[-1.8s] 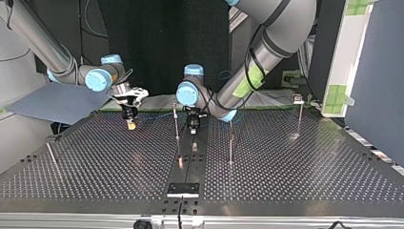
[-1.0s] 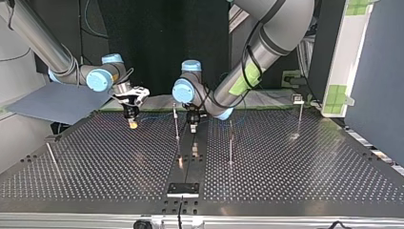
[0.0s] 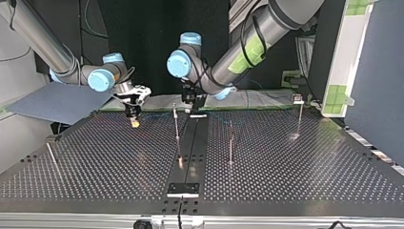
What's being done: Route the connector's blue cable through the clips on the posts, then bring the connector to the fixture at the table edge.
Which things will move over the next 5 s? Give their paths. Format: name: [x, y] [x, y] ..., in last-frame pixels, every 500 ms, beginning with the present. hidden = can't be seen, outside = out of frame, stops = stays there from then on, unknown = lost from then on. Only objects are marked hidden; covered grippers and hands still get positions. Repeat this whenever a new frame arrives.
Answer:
small connector: [136, 123] [137, 123] [137, 123] [137, 123] [138, 123] [138, 123] [139, 121] [139, 121] [139, 121] [138, 121] [122, 125]
robot's left gripper: [189, 108] [196, 105] [184, 99] [181, 98] [180, 98] [175, 88] [169, 77] [179, 71] [187, 62] [189, 56] [193, 49]
robot's right gripper: [138, 122] [138, 121] [138, 122] [139, 121] [139, 121] [139, 121] [140, 120] [141, 120] [140, 119] [139, 119] [124, 124]

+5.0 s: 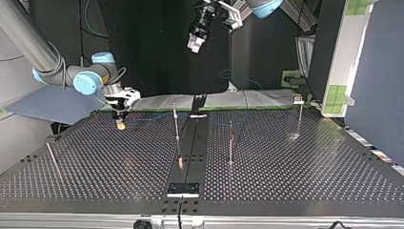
small connector: [122, 125] [84, 135] [70, 140] [48, 140] [29, 138] [31, 134] [40, 131] [49, 128] [54, 126] [49, 128] [50, 130]
thin blue cable: [214, 111] [201, 113] [196, 114] [190, 113] [184, 111] [184, 110] [186, 110] stops
robot's left gripper: [193, 49] [203, 42] [207, 42] [208, 43] [209, 44] [208, 48] [208, 50] stops
robot's right gripper: [124, 124] [86, 134] [73, 138] [52, 138] [31, 136] [36, 133] [46, 131] [60, 123] [55, 124] [48, 128] [54, 129]

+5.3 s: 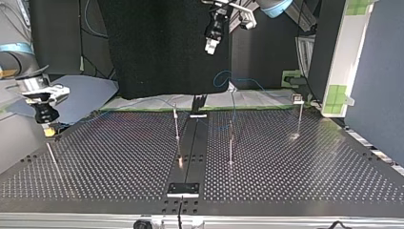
small connector: [51, 132] [50, 133] [49, 135] [50, 136] [51, 137] [52, 137] [51, 138] [51, 139] stops
robot's right gripper: [53, 130] [52, 132] [53, 133] [52, 135] [54, 137] [55, 137] stops

